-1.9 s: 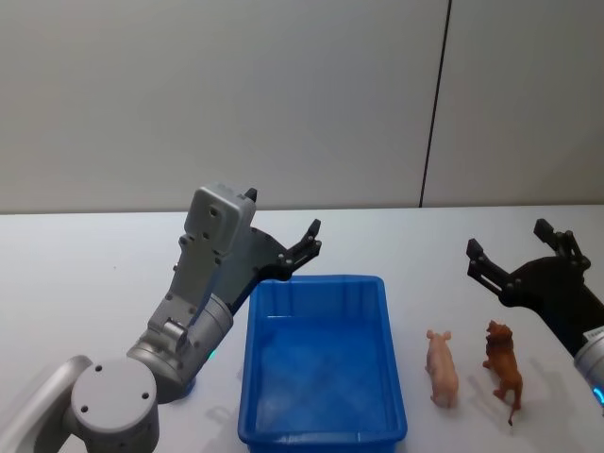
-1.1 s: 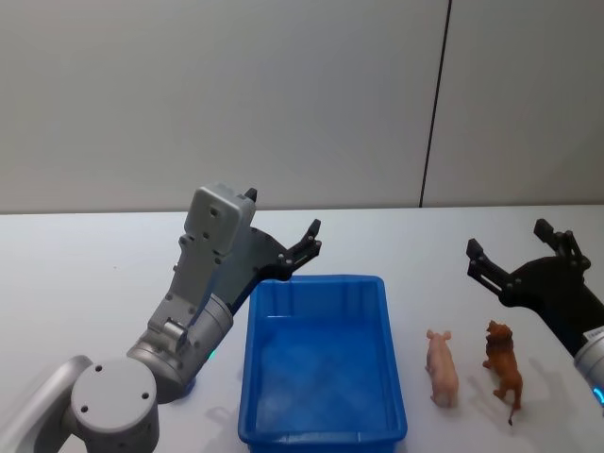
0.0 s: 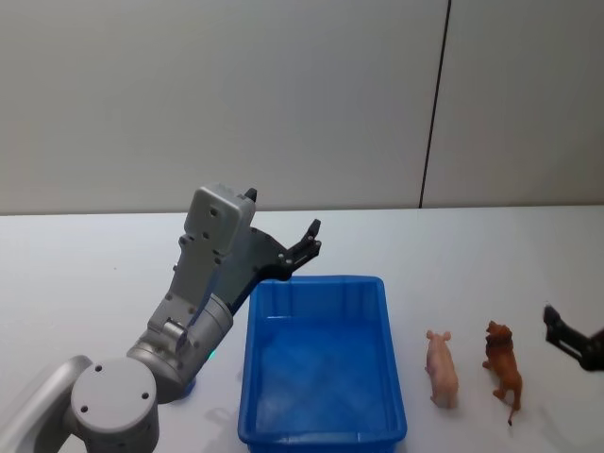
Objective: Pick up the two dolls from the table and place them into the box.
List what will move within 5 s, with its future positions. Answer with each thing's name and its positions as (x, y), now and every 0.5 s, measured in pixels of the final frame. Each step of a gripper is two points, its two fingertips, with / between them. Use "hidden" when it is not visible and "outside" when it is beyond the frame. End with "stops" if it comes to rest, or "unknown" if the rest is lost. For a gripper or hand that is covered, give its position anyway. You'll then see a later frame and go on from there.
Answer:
brown toy lion: (503, 363) (503, 363) (503, 363) (503, 363) (503, 363) (504, 359) (502, 344) (479, 311) (456, 277) (403, 276) (338, 329)
robot's right gripper: (549, 318)/outside (540, 356)/(601, 332) (511, 360)/(567, 336) (484, 368)/(538, 345) (479, 371)/(527, 351) (488, 368)/(513, 358) (495, 351)/(517, 343) (494, 304)/(516, 295) (456, 272)/(478, 262) (388, 282)/(408, 271) (320, 311)/(351, 292)

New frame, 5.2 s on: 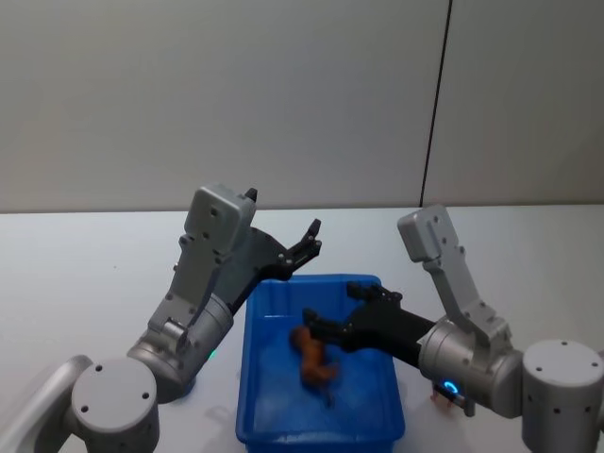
pink toy pig: (442, 369) (442, 369) (442, 369) (442, 369) (442, 369) (442, 369) (442, 369) (442, 369) (442, 369) (438, 363) (448, 326)
robot's right gripper: (308, 317)/(348, 291) (346, 277)/(395, 250) (436, 281)/(488, 260) (487, 342)/(541, 322) (478, 369)/(531, 346) (454, 385)/(506, 363) (424, 383)/(475, 361) (415, 388)/(466, 367) (413, 389)/(450, 373) (421, 385)/(439, 377) (437, 351)/(456, 343)

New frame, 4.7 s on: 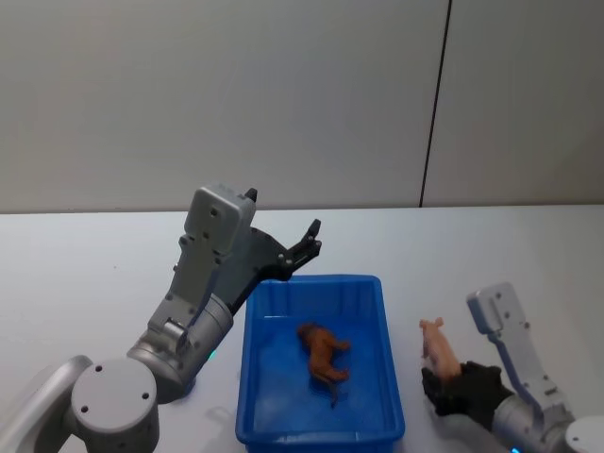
brown toy lion: (323, 356) (323, 356) (323, 356) (323, 356) (313, 359) stops
pink toy pig: (440, 356) (453, 306) (426, 265) (372, 267) (300, 370) (276, 404) stops
robot's left gripper: (253, 191)/(314, 221) (253, 191)/(314, 221) (253, 191)/(314, 221) (253, 191)/(314, 221) (253, 191)/(314, 221) (253, 191)/(314, 221) (253, 191)/(314, 221) (246, 196)/(306, 226) (201, 239)/(262, 262) (161, 311)/(222, 328) (157, 355)/(212, 374)
robot's right gripper: (426, 377)/(445, 369) (438, 327)/(457, 319) (412, 289)/(431, 280) (358, 293)/(375, 283) (297, 322)/(328, 301) (298, 312)/(339, 285) (361, 272)/(405, 248) (441, 247)/(491, 228) (537, 228)/(597, 215) outside outside

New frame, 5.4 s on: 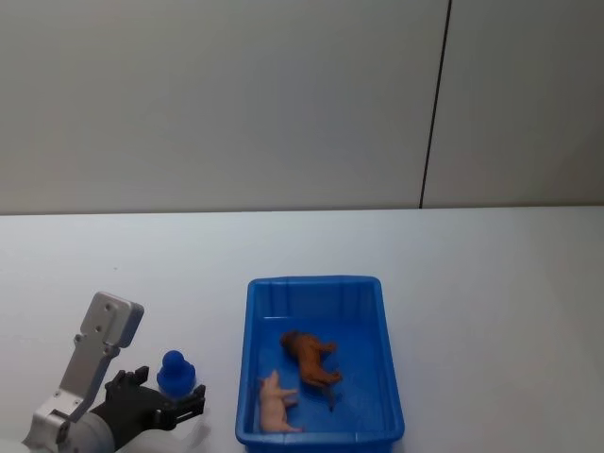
blue toy duck: (176, 375) (177, 374) (180, 373) (185, 372) (186, 363) (182, 328) (195, 282) (231, 252) (277, 253) (317, 275) (329, 339)
robot's left gripper: (147, 368)/(200, 387) (150, 364)/(201, 382) (162, 361)/(211, 379) (172, 364)/(206, 377) (176, 363)/(201, 373) (169, 326)/(190, 334) (186, 270)/(202, 277) (228, 247)/(239, 252) (278, 254)/(284, 258) (322, 263)/(335, 274) (335, 267)/(354, 288)

